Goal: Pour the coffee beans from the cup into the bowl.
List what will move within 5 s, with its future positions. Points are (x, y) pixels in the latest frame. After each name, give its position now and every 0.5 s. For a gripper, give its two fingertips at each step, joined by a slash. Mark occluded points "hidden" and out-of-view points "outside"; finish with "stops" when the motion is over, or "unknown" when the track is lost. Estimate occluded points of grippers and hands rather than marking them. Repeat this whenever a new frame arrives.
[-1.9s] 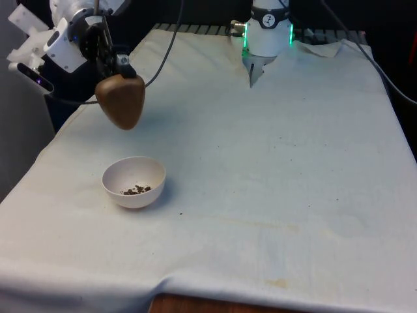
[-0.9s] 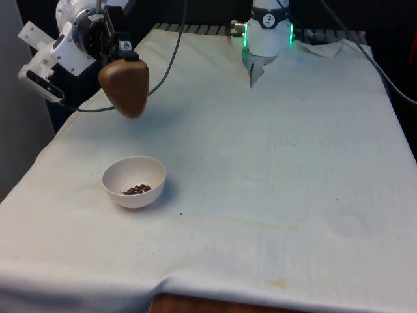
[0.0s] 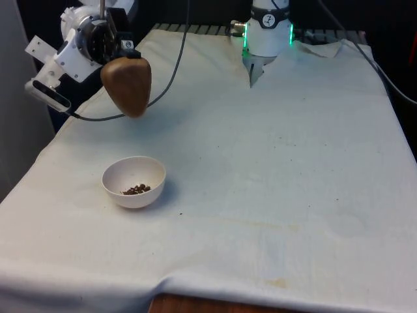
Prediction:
brown wooden cup: (128, 85) (127, 77) (129, 71) (130, 68) (133, 67) (147, 57) (160, 44) (167, 39) (172, 41) (178, 45) (183, 49)
gripper: (132, 65)/(134, 55) (131, 56)/(133, 47) (133, 50)/(135, 42) (135, 47)/(136, 39) (137, 46)/(139, 37) (152, 36)/(154, 28) (165, 22)/(168, 14) (173, 17)/(177, 10) (180, 22)/(184, 15) (189, 28)/(193, 22) (195, 34)/(200, 29)

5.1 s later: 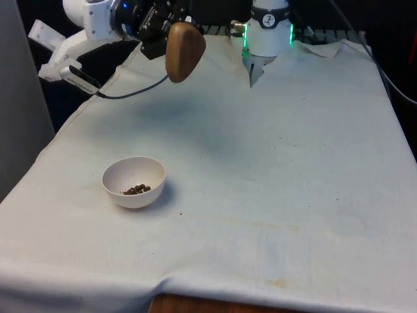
brown wooden cup: (184, 50) (182, 62) (179, 72) (177, 82) (178, 93) (180, 103) (179, 112) (176, 119) (172, 123) (167, 126) (162, 129)
gripper: (196, 36)/(201, 31) (196, 48)/(201, 44) (194, 60)/(200, 55) (192, 71)/(198, 67) (193, 82)/(199, 78) (194, 92)/(200, 88) (192, 100)/(198, 96) (190, 108)/(196, 104) (187, 114)/(192, 110) (182, 118)/(187, 114) (178, 122)/(183, 119)

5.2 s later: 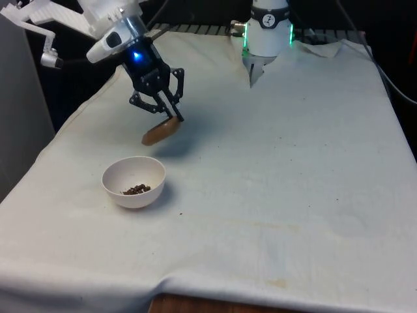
brown wooden cup: (161, 130) (159, 131) (158, 127) (159, 122) (165, 119) (171, 116) (178, 113) (189, 115) (199, 118) (206, 122) (213, 126)
gripper: (177, 124)/(182, 121) (174, 126)/(180, 122) (173, 122)/(179, 119) (174, 118)/(181, 116) (180, 115)/(186, 114) (186, 114)/(192, 113) (192, 112)/(199, 112) (204, 114)/(210, 114) (211, 116)/(221, 115) (211, 116)/(233, 113) (211, 117)/(244, 112)

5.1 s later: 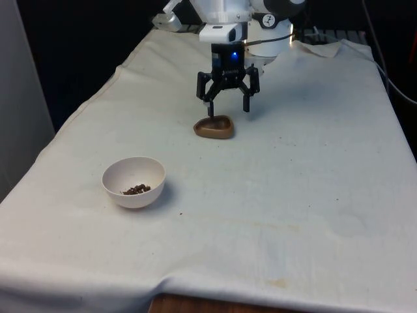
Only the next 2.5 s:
gripper: (211, 117)/(246, 112) (211, 117)/(246, 112) (211, 117)/(246, 112) (210, 111)/(246, 106) (209, 105)/(246, 101) (206, 95)/(245, 93)

